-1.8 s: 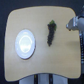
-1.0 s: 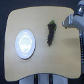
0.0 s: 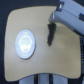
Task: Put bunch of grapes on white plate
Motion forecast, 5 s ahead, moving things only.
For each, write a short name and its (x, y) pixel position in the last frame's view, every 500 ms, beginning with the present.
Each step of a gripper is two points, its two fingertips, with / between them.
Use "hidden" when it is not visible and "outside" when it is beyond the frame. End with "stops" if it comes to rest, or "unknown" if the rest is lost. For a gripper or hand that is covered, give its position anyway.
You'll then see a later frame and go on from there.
bunch of dark grapes: (52, 32) (52, 32) (52, 32) (52, 32) (52, 32) (52, 32) (52, 31) (52, 30) (52, 29) (53, 29) (51, 28)
robot gripper: (52, 23)/(63, 24) (49, 25)/(59, 26) (46, 27)/(57, 27) (47, 28)/(57, 28) (47, 29)/(57, 30) (48, 29)/(58, 30) (49, 27)/(56, 28) (50, 25)/(55, 26) (51, 24)/(54, 24) (51, 23)/(54, 23) (50, 21)/(52, 21)

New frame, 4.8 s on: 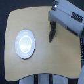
bunch of dark grapes: (53, 28) (49, 27) (45, 25) (38, 27) (30, 34) (26, 40) (24, 43) (23, 45) stops
robot gripper: (51, 22)/(54, 22) (47, 20)/(50, 21) (43, 19)/(46, 19) (36, 21)/(38, 22) (27, 29)/(30, 29) (23, 35)/(26, 35) (22, 39)/(25, 39) (22, 41)/(25, 41) (23, 41)/(26, 41) (23, 40)/(26, 40) (22, 40)/(26, 40)

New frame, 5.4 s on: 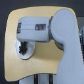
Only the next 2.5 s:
bunch of dark grapes: (24, 45) (23, 44) (23, 43) stops
robot gripper: (21, 40)/(28, 40) (19, 38)/(29, 39) (19, 32)/(29, 33) (20, 26)/(31, 27) (29, 23)/(40, 24) (39, 21)/(51, 22)

